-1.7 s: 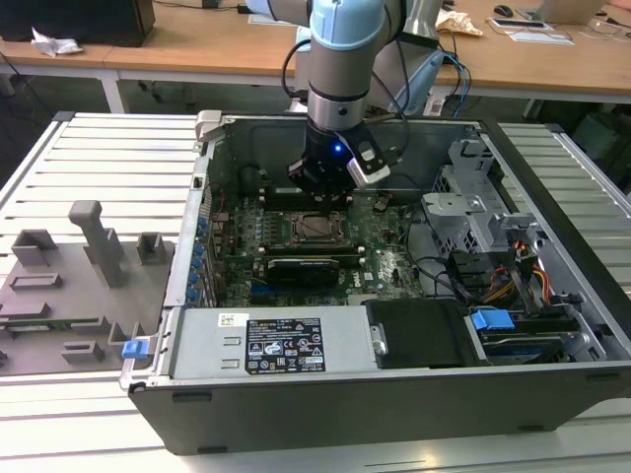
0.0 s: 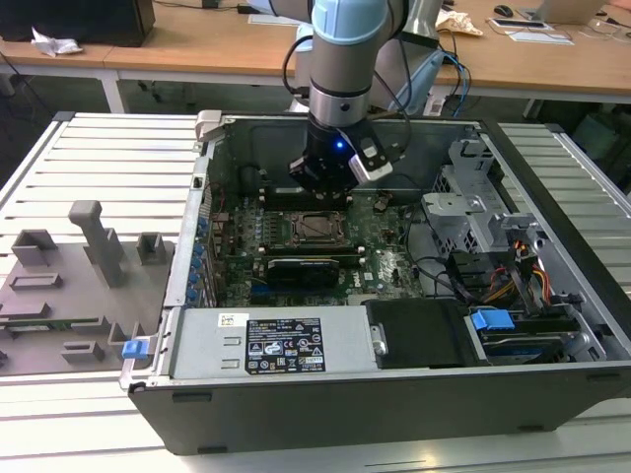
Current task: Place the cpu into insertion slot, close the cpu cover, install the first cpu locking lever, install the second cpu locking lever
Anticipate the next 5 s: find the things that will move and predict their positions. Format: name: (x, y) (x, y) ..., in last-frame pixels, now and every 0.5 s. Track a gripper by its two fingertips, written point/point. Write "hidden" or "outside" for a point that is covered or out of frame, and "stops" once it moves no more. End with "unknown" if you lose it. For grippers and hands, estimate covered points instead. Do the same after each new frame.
gripper: (326, 209)/(325, 209) (326, 209)/(326, 209) (327, 210)/(326, 210) (327, 209)/(326, 209) (327, 202)/(327, 202) (328, 199)/(328, 199) (328, 200)/(328, 200) (328, 200)/(328, 200) (329, 205)/(329, 205) (330, 202)/(329, 202) (330, 195)/(330, 196)

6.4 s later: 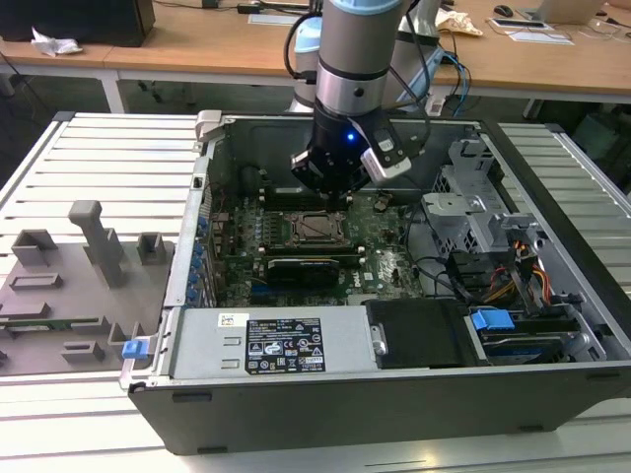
metal cpu locking lever: (333, 231) (333, 231) (332, 231) (329, 233) (325, 236) (322, 238) (318, 241) (315, 243) stops
gripper: (331, 210)/(331, 210) (331, 215)/(330, 215) (331, 223)/(331, 223) (330, 230)/(330, 230) (323, 234)/(322, 234) (310, 238)/(310, 238) (303, 241)/(303, 241) (301, 246)/(301, 246) stops

